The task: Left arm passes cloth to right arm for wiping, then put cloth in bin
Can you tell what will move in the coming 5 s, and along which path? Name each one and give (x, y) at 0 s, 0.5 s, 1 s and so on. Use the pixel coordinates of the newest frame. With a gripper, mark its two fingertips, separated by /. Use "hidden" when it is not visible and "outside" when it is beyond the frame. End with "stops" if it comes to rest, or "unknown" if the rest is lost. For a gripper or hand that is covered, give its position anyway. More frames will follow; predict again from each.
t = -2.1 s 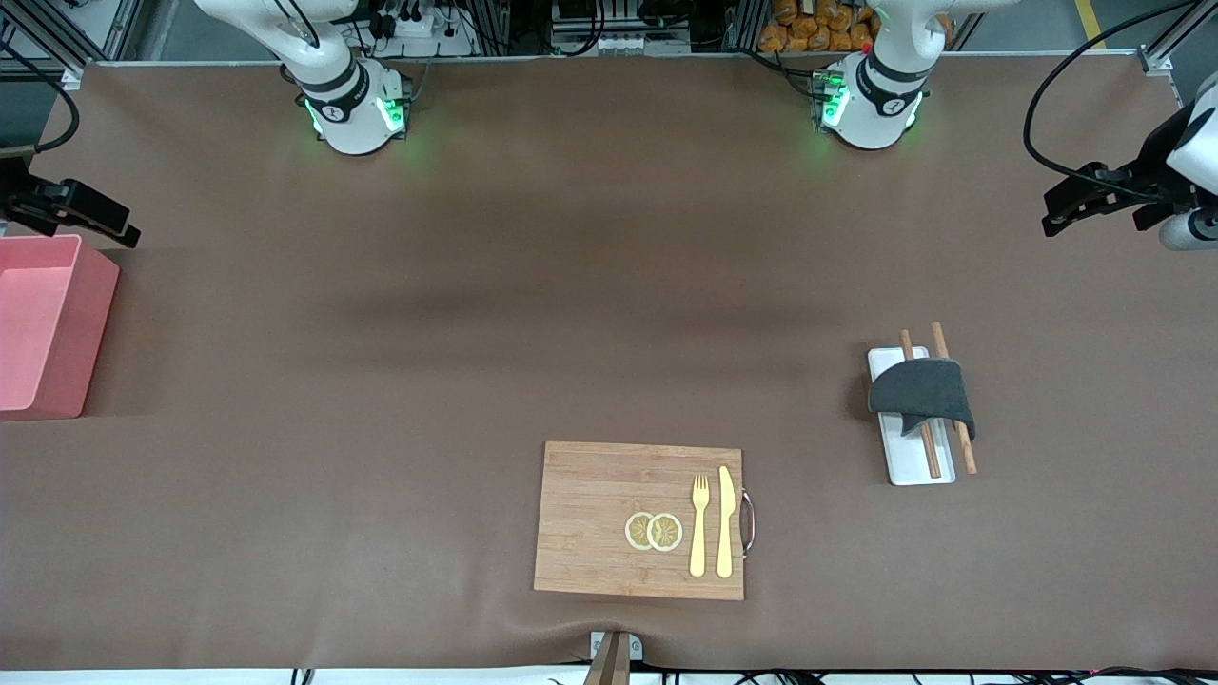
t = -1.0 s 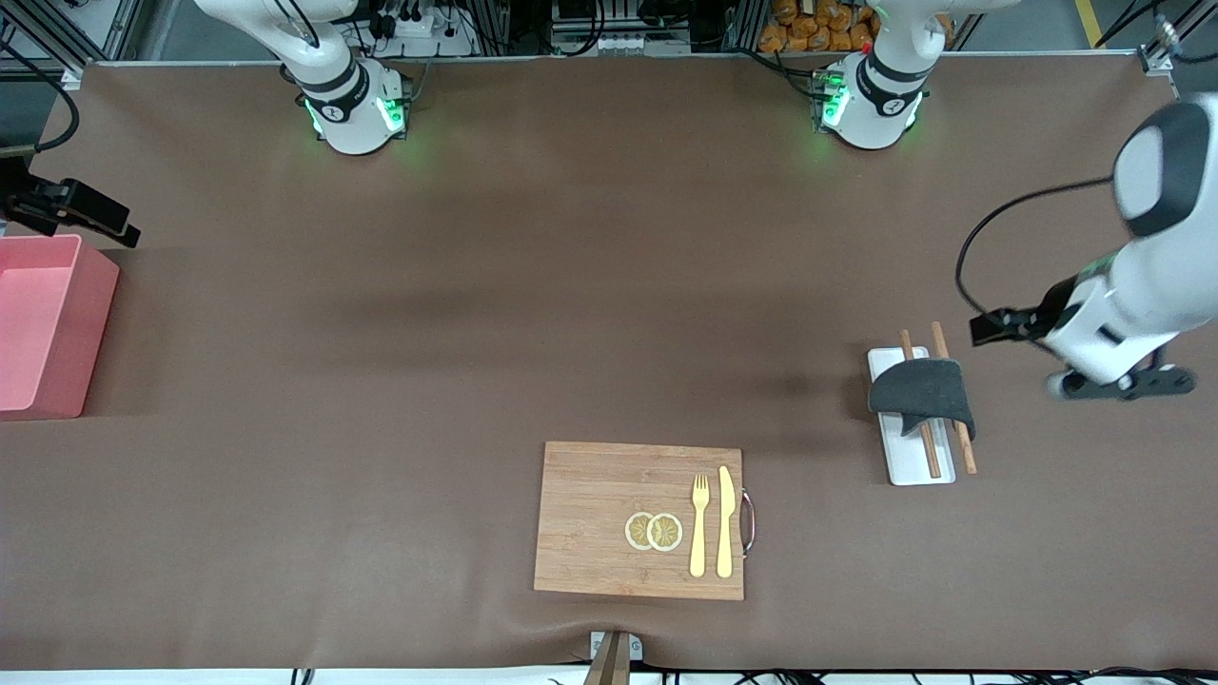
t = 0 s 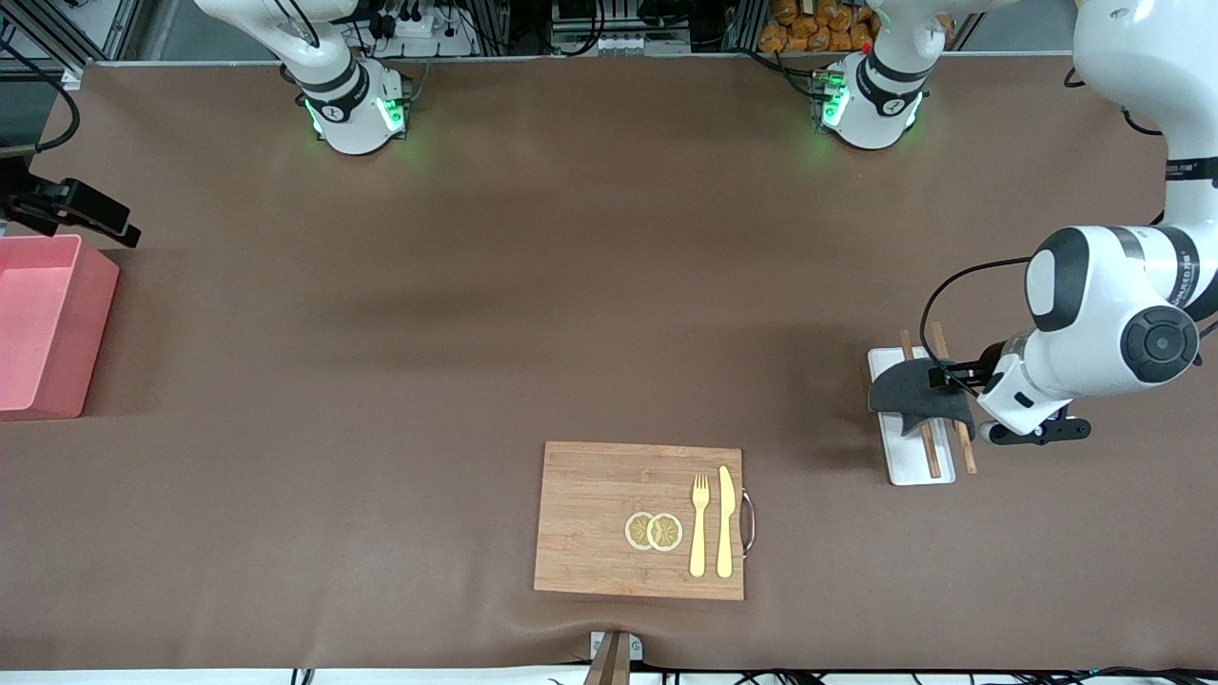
dark grey cloth: (923, 392) (923, 392) (924, 393) (921, 396) (855, 394) (691, 363) (556, 354) (469, 343) (434, 328) (425, 318) (398, 323)
robot's left gripper: (936, 381)/(979, 377) (941, 385)/(970, 382) (950, 385)/(959, 385) (959, 392)/(963, 392) (883, 381)/(887, 381) (702, 347)/(706, 347) (545, 330)/(548, 329) (463, 322)/(466, 321) (428, 311)/(430, 310) (416, 305)/(418, 303) (429, 313)/(452, 292)
robot's right gripper: (59, 230)/(135, 240) (59, 230)/(135, 240) (59, 230)/(135, 240) (60, 230)/(135, 240) (77, 241)/(152, 249) (175, 302)/(234, 306) (292, 329)/(343, 331) (371, 319)/(406, 349) (399, 319)/(426, 362) (428, 326)/(440, 341) (417, 338)/(420, 341)

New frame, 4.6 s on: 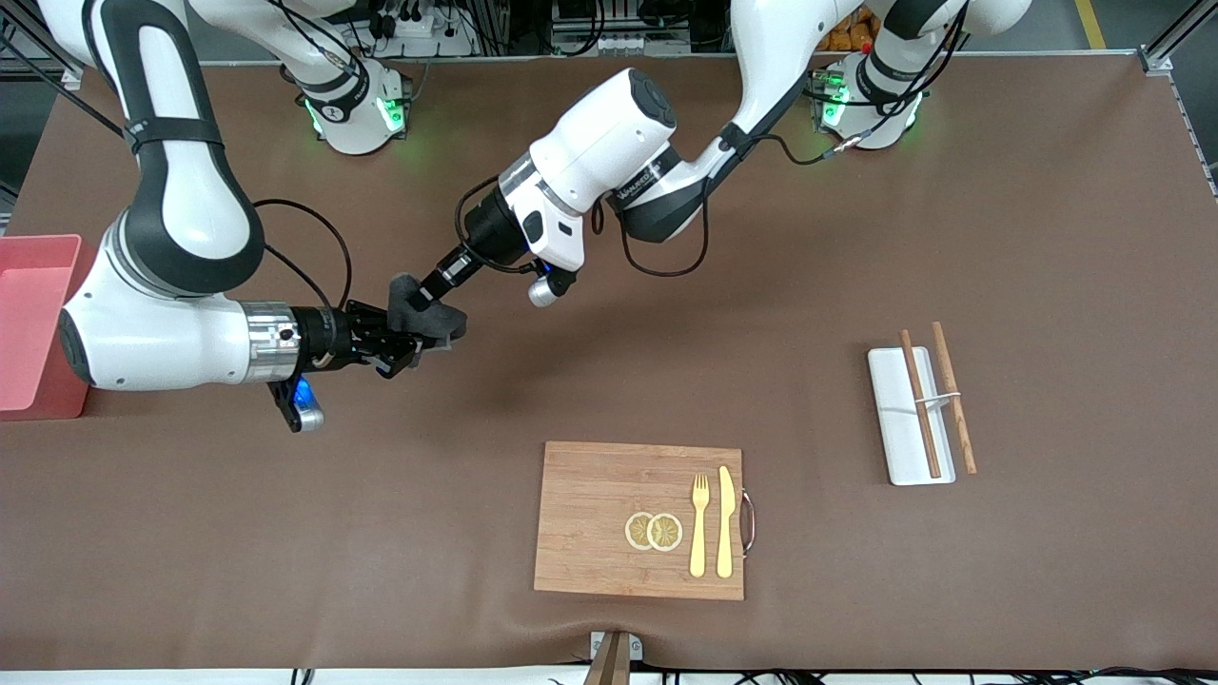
dark grey cloth: (424, 316) (390, 326) (354, 358) (285, 385) (191, 382) (101, 375) (102, 385) (162, 403) (263, 409) (357, 411) (267, 343)
robot's left gripper: (413, 304)/(416, 301) (465, 319)/(495, 290) (632, 313)/(686, 282) (828, 316)/(894, 296) (926, 293)/(997, 281) (971, 277)/(1045, 270) (985, 278)/(1061, 270) (994, 276)/(1073, 268) stops
robot's right gripper: (431, 331)/(437, 337) (402, 343)/(405, 345) (346, 381)/(349, 382) (289, 410)/(293, 410) (186, 407)/(190, 407) (85, 396)/(90, 395) (81, 410)/(86, 409) (158, 426)/(163, 424) (261, 436)/(265, 435) (356, 436)/(360, 436) (270, 369)/(275, 370)

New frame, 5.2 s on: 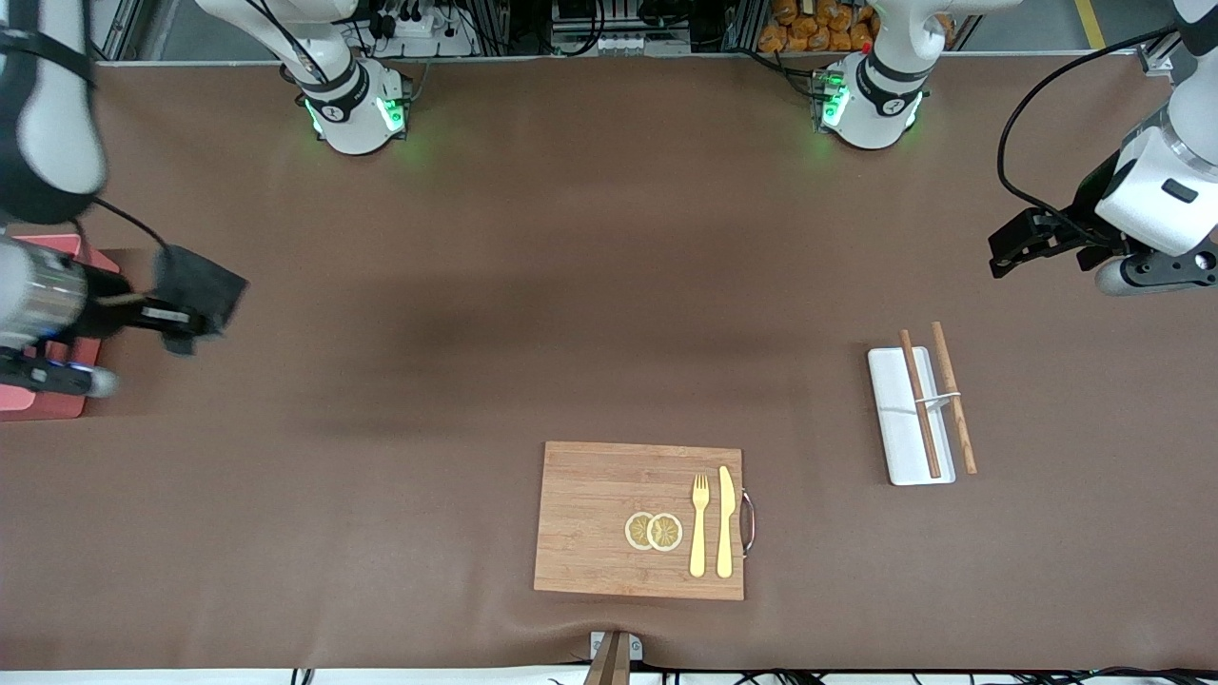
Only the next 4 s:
dark grey cloth: (198, 293) (40, 268) hidden hidden (34, 342) stops
robot's right gripper: (198, 325)/(203, 326) (42, 294)/(47, 294) outside outside outside (43, 336)/(118, 331) (109, 266)/(182, 270) (71, 232)/(145, 241) (47, 230)/(122, 236)

